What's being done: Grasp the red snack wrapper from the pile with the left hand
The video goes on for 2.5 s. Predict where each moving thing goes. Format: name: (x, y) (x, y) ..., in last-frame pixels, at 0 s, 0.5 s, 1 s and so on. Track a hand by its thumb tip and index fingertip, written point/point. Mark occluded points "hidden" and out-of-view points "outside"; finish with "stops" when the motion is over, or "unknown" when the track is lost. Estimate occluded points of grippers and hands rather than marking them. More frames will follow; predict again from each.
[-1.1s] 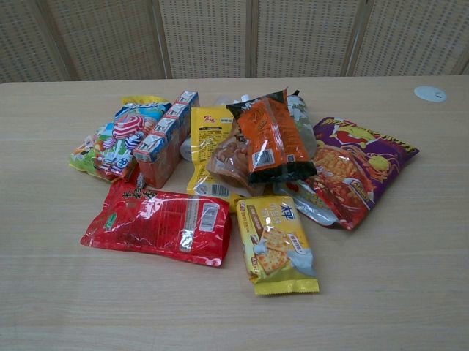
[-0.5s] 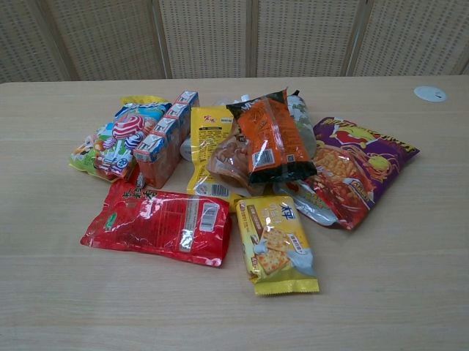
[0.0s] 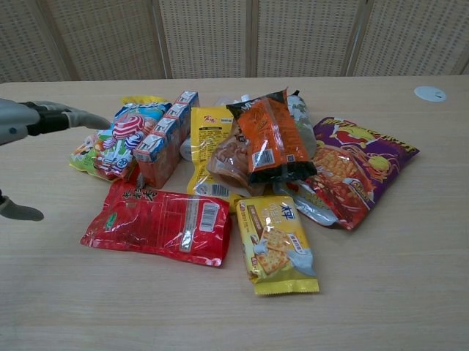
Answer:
red snack pouch: (159, 224) (159, 224) (159, 224) (156, 229) (147, 234) (149, 169)
left robot hand: (42, 216)/(108, 125) (109, 256)/(171, 177) (131, 261)/(187, 188) (134, 261)/(179, 199) (140, 248)/(158, 210) (147, 181)/(151, 144)

